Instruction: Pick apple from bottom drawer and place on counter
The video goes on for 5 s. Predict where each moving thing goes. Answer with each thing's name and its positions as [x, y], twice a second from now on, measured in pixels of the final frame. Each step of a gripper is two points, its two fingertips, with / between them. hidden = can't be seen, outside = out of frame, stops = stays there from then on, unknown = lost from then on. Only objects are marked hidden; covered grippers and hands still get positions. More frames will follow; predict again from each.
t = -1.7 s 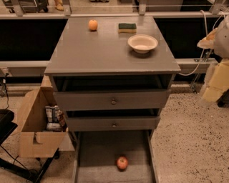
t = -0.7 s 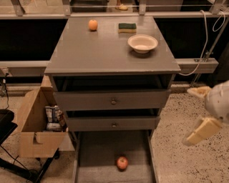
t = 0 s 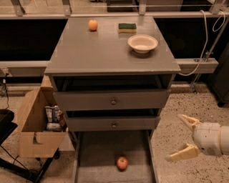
robot gripper with yellow fingers: [179, 116]/[166, 158] [178, 116]/[166, 158] [167, 119]/[156, 159] [150, 124]/[140, 159] [133, 129]/[124, 159] [130, 132]/[122, 161] [133, 135]/[125, 163] [139, 138]/[132, 165] [140, 140]/[134, 167] [139, 142]/[134, 169] [133, 146]/[131, 172]

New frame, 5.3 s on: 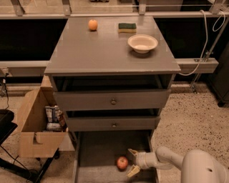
red apple: [122, 163] [121, 164] [119, 165] [122, 162] [131, 155] [135, 148] [132, 142] [121, 122] [110, 101] [103, 85] [103, 78]
robot gripper with yellow fingers: [128, 149]/[128, 176] [122, 153]/[122, 177] [116, 159]/[115, 173] [119, 155]/[118, 169] [129, 148]/[127, 162] [132, 141]/[129, 156] [129, 134]/[127, 151] [119, 114]/[114, 130] [109, 94]/[102, 109] [103, 78]/[94, 93] [103, 71]/[93, 85]

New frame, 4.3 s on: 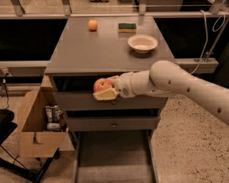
red apple: [103, 87] [103, 80] [104, 73] [102, 64] [95, 50] [90, 41] [88, 42] [87, 43] stops
robot gripper with yellow fingers: [103, 80]/[94, 95] [103, 74]/[93, 87] [103, 67]/[93, 80] [101, 58]/[91, 69] [93, 45]/[84, 53] [88, 36]/[80, 43] [87, 38]/[79, 44] [86, 40]/[78, 46] [86, 39]/[76, 48] [88, 38]/[75, 49] [89, 38]/[74, 51]

